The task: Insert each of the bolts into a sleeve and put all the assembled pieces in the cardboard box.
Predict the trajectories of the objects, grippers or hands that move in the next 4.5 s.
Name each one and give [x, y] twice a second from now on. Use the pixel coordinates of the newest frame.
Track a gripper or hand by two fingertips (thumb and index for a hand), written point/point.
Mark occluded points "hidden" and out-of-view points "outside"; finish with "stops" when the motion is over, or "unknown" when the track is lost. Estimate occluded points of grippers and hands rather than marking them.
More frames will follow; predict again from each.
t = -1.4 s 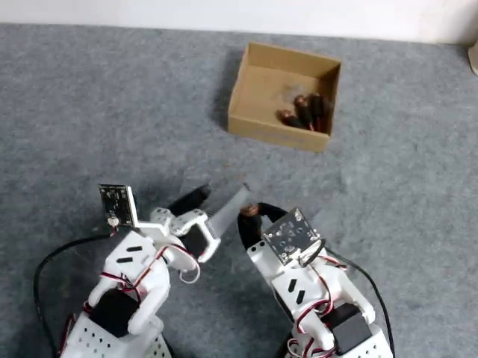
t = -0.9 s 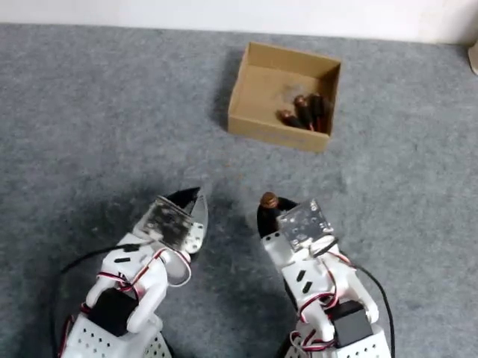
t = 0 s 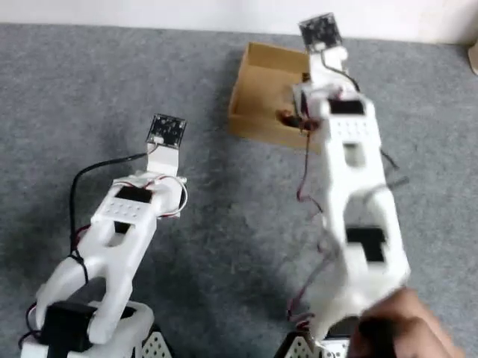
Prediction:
left gripper: [159, 186]/[164, 187] [159, 186]/[164, 187] [159, 186]/[164, 187] [155, 203]/[160, 204] [152, 219]/[156, 221] [148, 234]/[153, 237] [146, 246]/[150, 249] [145, 258]/[148, 261] stops
right gripper: [302, 92]/[314, 89] [291, 104]/[305, 99] [288, 103]/[315, 97] [300, 142]/[340, 141] [312, 182]/[364, 184] [323, 219]/[381, 224] [329, 245]/[366, 249] [336, 272]/[351, 275] [352, 288]/[358, 290] [356, 290]/[361, 293]
human hand: [354, 339]/[364, 313] [327, 339]/[356, 305] outside outside outside outside outside outside outside outside

